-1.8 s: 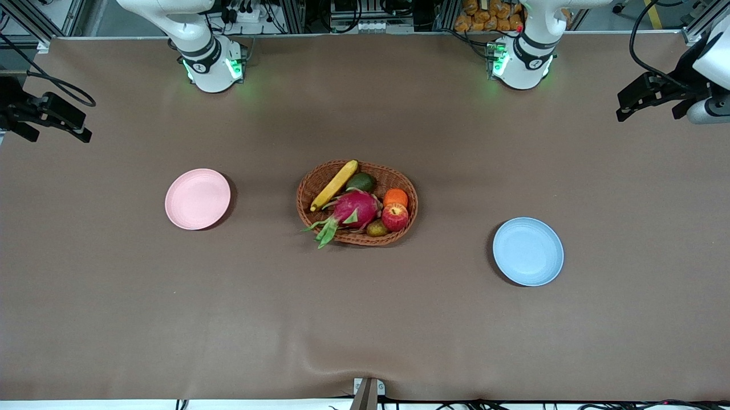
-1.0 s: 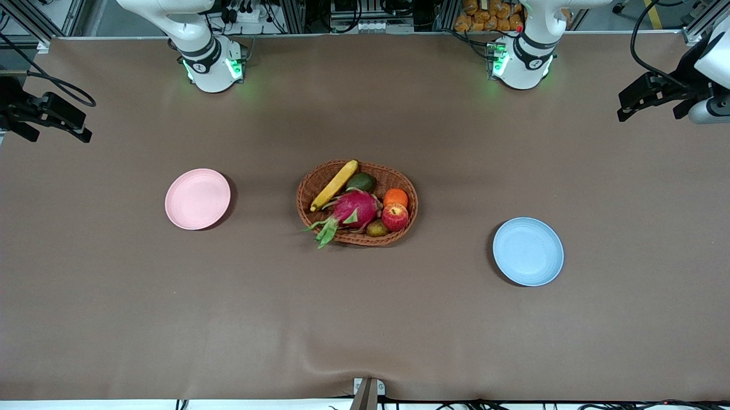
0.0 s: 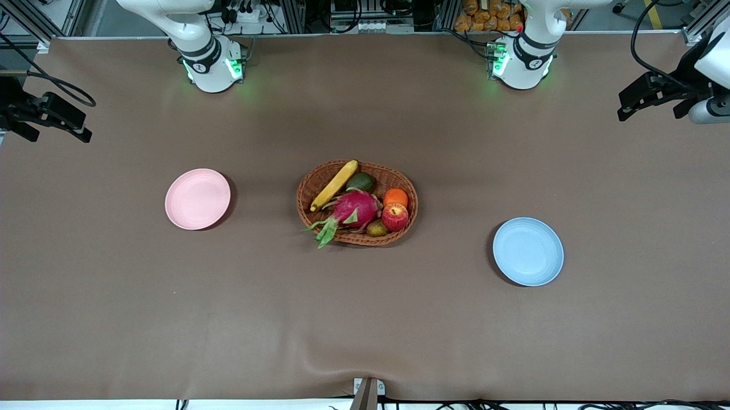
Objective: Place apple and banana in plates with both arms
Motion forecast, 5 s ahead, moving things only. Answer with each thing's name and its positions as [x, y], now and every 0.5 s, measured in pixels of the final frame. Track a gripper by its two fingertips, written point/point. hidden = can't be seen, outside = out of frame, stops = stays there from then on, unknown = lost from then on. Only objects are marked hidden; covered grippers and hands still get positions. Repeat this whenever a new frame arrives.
robot's left gripper: [621, 118]/[672, 115] [620, 117]/[671, 114] [618, 118]/[669, 115] [603, 129]/[651, 127] [567, 155]/[612, 153] [512, 188]/[552, 184] [454, 204]/[490, 195] [407, 217]/[437, 202] [386, 223]/[413, 207] [382, 226]/[409, 211] [382, 230]/[407, 215]

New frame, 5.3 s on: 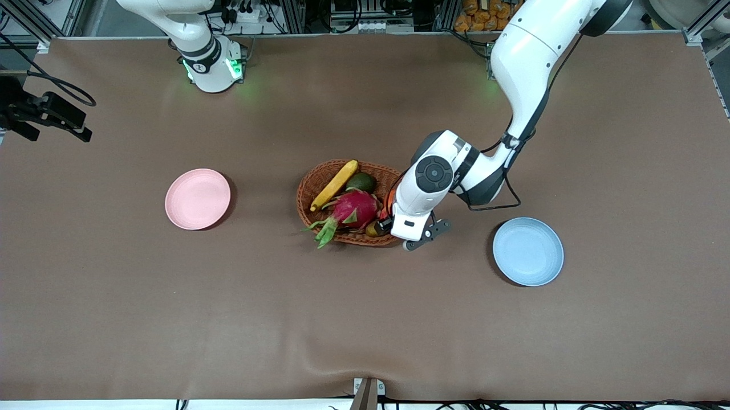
red apple: [395, 216] [397, 216] [410, 216] [468, 220] [529, 225] [542, 229] [541, 234] [535, 240] [533, 244] [530, 248] hidden
robot's left gripper: [383, 230]/[405, 217] [385, 230]/[404, 218] [399, 232]/[420, 219] [461, 233]/[486, 223] [523, 238]/[549, 230] [533, 241]/[558, 233] [533, 248]/[557, 238] [527, 253]/[550, 243] [524, 256]/[546, 246] [519, 259]/[548, 246] [515, 264]/[546, 250]
robot's right gripper: [39, 136]/[88, 137] [39, 136]/[88, 137] [39, 136]/[88, 137] [41, 136]/[90, 137] [114, 164]/[159, 157] [169, 193]/[209, 191] [238, 199]/[269, 209] [279, 199]/[302, 210] [293, 201]/[311, 211] [302, 201]/[316, 209] [308, 200]/[319, 206]

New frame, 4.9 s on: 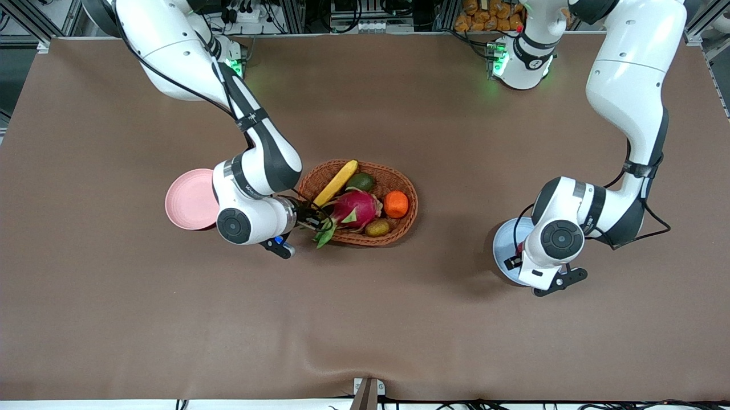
yellow banana: [335, 184] [335, 184] [335, 183] [313, 175] [252, 176] [203, 188] stops
robot's left gripper: [516, 263]/[546, 249] [514, 260]/[546, 246] [516, 255]/[551, 242] [522, 247]/[559, 235] [533, 235]/[572, 223] [549, 214]/[590, 202] [580, 192]/[622, 181] [611, 159]/[659, 153] [633, 135]/[684, 135] [619, 122]/[667, 123] [608, 117]/[656, 116]
robot's right gripper: [306, 201]/[317, 207] [310, 202]/[318, 206] [312, 205]/[316, 207] [296, 193]/[301, 195] [224, 208]/[229, 209] [177, 219]/[182, 219] [187, 221]/[192, 221] [188, 217]/[194, 217] [151, 222]/[181, 223] [102, 206]/[145, 206] [51, 148]/[102, 149]

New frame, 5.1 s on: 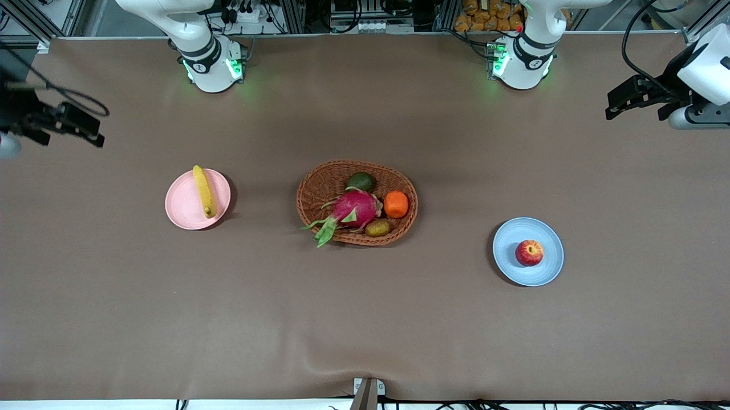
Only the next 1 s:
robot's right gripper: [50, 140]/[101, 141] [62, 127]/[111, 129] [56, 130]/[106, 130]

